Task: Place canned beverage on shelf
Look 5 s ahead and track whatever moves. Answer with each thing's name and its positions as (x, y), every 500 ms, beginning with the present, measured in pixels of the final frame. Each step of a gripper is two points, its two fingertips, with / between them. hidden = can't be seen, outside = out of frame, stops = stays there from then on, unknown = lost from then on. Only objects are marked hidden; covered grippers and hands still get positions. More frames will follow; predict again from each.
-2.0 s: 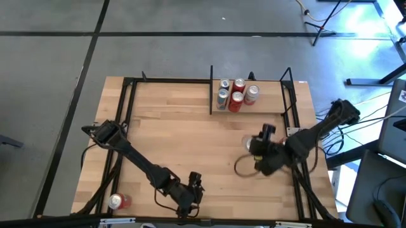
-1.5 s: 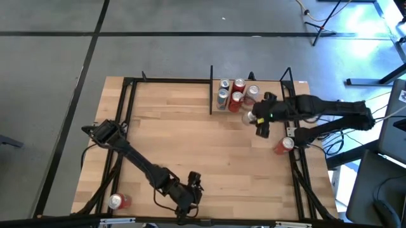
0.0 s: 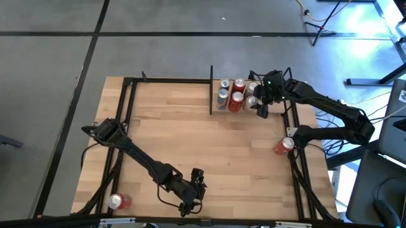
robot's left gripper: (207, 188)/(202, 203) (207, 188)/(202, 203) (207, 188)/(202, 203) (207, 189)/(203, 204) (208, 188)/(203, 204) (208, 188)/(203, 204) (211, 186)/(208, 202) (190, 183)/(192, 199) (159, 198)/(165, 214) (134, 199)/(143, 212) (115, 199)/(126, 212)
robot's right gripper: (252, 106)/(254, 96) (251, 104)/(254, 93) (252, 107)/(256, 96) (257, 110)/(265, 101) (254, 105)/(263, 96) (258, 102)/(266, 93) (240, 138)/(243, 127) (236, 178)/(232, 164) (232, 186)/(225, 171) (229, 181)/(224, 165) (225, 180)/(221, 164)

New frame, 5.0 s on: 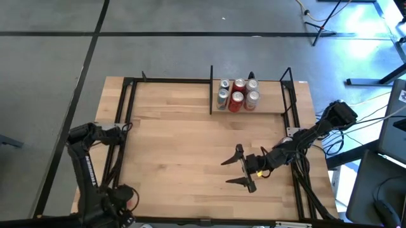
red soda can: hidden (121, 201) hidden hidden hidden (134, 197) (146, 198) (169, 196) (202, 184) (212, 179) (215, 179)
robot's left gripper: (115, 199)/(126, 212) (109, 196)/(121, 207) (111, 195)/(122, 206) (113, 195)/(124, 206) (127, 186)/(138, 197) (123, 198)/(137, 206) (134, 198)/(146, 206) (163, 192)/(169, 203) (203, 177)/(206, 188) (218, 174)/(216, 186) (221, 168)/(219, 186)
robot's right gripper: (225, 180)/(221, 164) (225, 180)/(221, 164) (225, 179)/(221, 164) (225, 179)/(221, 164) (225, 179)/(221, 163) (225, 179)/(221, 163) (224, 177)/(221, 162) (229, 184)/(224, 168) (228, 189)/(223, 174) (228, 191)/(223, 176) (226, 185)/(223, 171)

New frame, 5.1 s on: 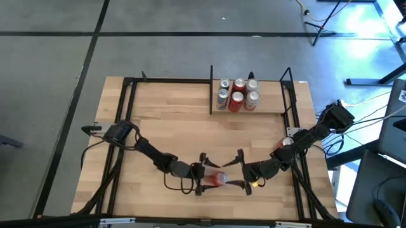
red soda can: (216, 179) (220, 179) (223, 174) (222, 172) (222, 171) (218, 173) (213, 167) (213, 163) (214, 163) (214, 163) (228, 147)
robot's left gripper: (221, 168)/(219, 185) (218, 166)/(217, 183) (217, 166)/(217, 183) (221, 163)/(221, 177) (219, 165)/(219, 175) (213, 168)/(214, 179) (206, 162)/(206, 174) (206, 155)/(207, 169) (207, 155)/(207, 169) (207, 156)/(207, 170) (197, 150)/(203, 166)
robot's right gripper: (225, 182)/(222, 167) (222, 176)/(220, 162) (223, 177)/(221, 162) (224, 177)/(221, 162) (226, 177)/(224, 162) (241, 173)/(239, 158) (233, 166)/(232, 151) (226, 170)/(223, 154) (213, 173)/(211, 153) (211, 172)/(209, 156) (218, 155)/(220, 141)

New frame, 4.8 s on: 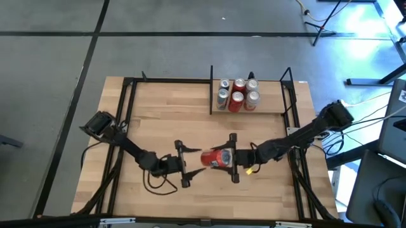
red soda can: (216, 158) (246, 131) (241, 136) (237, 141) (235, 143) (235, 145) (235, 146) (235, 146) (260, 123) (269, 103) (268, 92)
robot's left gripper: (203, 151)/(206, 168) (197, 157)/(201, 173) (200, 157)/(204, 172) (201, 160)/(204, 175) stops
robot's right gripper: (212, 166)/(211, 151) (237, 135)/(241, 122) (247, 128)/(250, 116) (229, 147)/(230, 136) (227, 151)/(228, 138) (230, 149)/(231, 133) (232, 152)/(234, 137) (233, 150)/(234, 140) (257, 129)/(262, 119) (269, 104)/(277, 95) (267, 93)/(275, 86)

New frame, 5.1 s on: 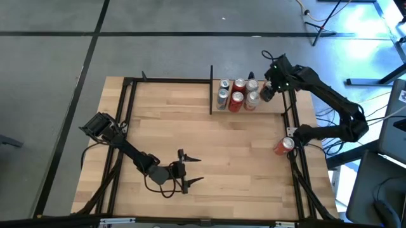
red soda can: (284, 146) (284, 146) (284, 146) (284, 146) (284, 146) (284, 146) (284, 146) (284, 146) (284, 146) (283, 148) (272, 151)
robot's right gripper: (265, 92)/(272, 86) (264, 92)/(271, 86) (262, 92)/(270, 87) (262, 94)/(272, 87) (269, 103)/(279, 95) (276, 129)/(286, 119) (282, 144)/(289, 132) (282, 150)/(288, 136) (282, 151)/(288, 137) (284, 150)/(288, 141) (270, 151)/(277, 145)

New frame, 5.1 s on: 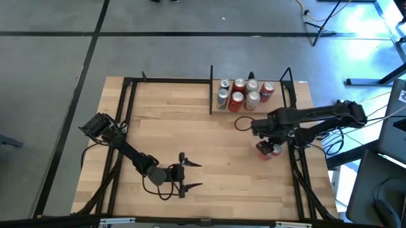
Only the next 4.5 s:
red soda can: (270, 152) (263, 150) (261, 150) (259, 150) stops
robot's right gripper: (269, 151)/(277, 145) (261, 149)/(270, 144) (259, 150)/(269, 143) (258, 152)/(268, 145) (261, 150)/(271, 143) (269, 146)/(274, 133) (266, 151)/(268, 137) (265, 152)/(265, 138) (263, 154)/(263, 140) (259, 153)/(259, 141)

